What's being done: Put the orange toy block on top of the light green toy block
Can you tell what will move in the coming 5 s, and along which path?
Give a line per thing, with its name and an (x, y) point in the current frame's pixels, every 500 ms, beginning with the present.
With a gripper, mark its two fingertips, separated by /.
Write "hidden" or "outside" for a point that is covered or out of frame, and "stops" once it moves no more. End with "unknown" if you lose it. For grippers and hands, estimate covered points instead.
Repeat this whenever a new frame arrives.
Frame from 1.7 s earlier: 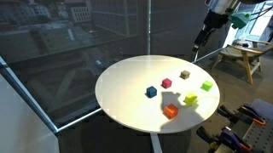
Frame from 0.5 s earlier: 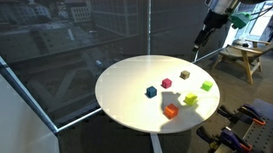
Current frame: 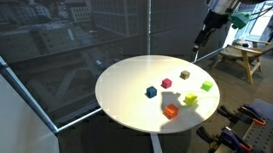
gripper: (202, 47)/(195, 52) (202, 48)/(195, 53) (200, 52)/(193, 57) (201, 57)/(194, 62) (198, 56)/(191, 61) (193, 58)/(187, 64) (187, 62)/(181, 68) (182, 67)/(176, 74) (182, 74)/(177, 82) (181, 76)/(176, 84) (181, 76)/(176, 84)

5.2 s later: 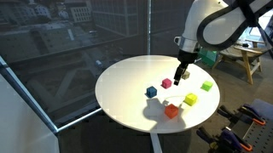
gripper: (181, 76)/(176, 84) (181, 78)/(176, 86) (180, 79)/(175, 88) (180, 85)/(175, 95) (179, 89)/(174, 99) (177, 92)/(172, 102) (176, 94)/(171, 104) (177, 96)/(172, 106) (179, 98)/(174, 107) stops

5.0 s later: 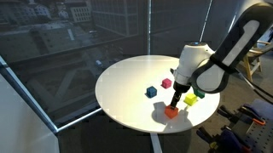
orange toy block: (171, 111) (171, 111) (172, 111) (172, 110) (172, 110) (172, 110) (172, 110) (174, 109) (174, 106) (173, 102) (174, 99)
gripper: (177, 99)/(172, 108) (175, 100)/(171, 109) (175, 102)/(170, 111) (173, 103)/(169, 110) (174, 101)/(169, 111) (173, 104)/(170, 110) (173, 104)/(171, 109) (176, 104)/(173, 109) (175, 101)/(172, 106) (174, 97)/(171, 102) (175, 93)/(172, 98)

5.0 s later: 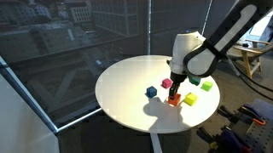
orange toy block: (174, 99) (176, 96) (178, 93) (182, 93) (186, 93) (189, 92) (192, 92) (194, 91) (194, 91) (193, 90) (192, 91)
gripper: (175, 93)/(172, 98) (177, 91)/(174, 96) (179, 88)/(176, 93) (183, 88)/(180, 93) (187, 88)/(185, 92) (190, 87)/(188, 91) (193, 87)/(190, 91) stops

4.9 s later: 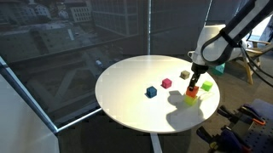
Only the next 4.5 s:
gripper: (193, 86)/(191, 90) (194, 87)/(191, 91) (194, 87)/(192, 91) (196, 85)/(191, 92) (196, 85)/(191, 91) (196, 82)/(192, 89) (197, 82)/(192, 89) (195, 83)/(190, 90) (195, 85)/(189, 92) (196, 85)/(191, 93)

